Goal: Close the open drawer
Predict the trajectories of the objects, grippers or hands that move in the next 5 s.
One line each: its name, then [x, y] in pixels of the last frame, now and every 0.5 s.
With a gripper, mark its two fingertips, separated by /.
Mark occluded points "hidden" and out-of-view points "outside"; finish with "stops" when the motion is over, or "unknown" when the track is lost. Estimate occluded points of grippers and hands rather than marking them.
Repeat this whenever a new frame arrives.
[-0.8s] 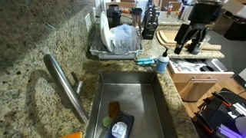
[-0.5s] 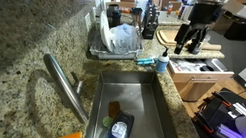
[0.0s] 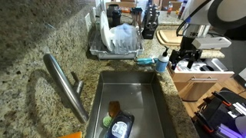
wooden drawer with metal handle: [199, 70] [199, 70] [199, 70] [199, 70] [199, 70] [199, 70] [199, 70] [197, 68] [195, 65] stops
black two-finger gripper: [173, 69]/[189, 68] [175, 70]/[191, 70] [182, 73]/[199, 74] [190, 77]/[208, 77] [191, 78]/[209, 79] [188, 77]/[204, 80] [184, 75]/[199, 80] [181, 70]/[194, 76] [177, 63]/[189, 70] [177, 63]/[188, 70] [180, 67]/[193, 73]

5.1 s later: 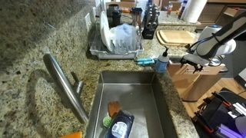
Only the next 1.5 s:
wooden drawer with metal handle: [194, 64] [194, 64] [191, 61] [190, 59]
black two-finger gripper: [181, 67]/[193, 73] [178, 66]/[189, 73] [174, 63]/[183, 71] [173, 63]/[182, 71]

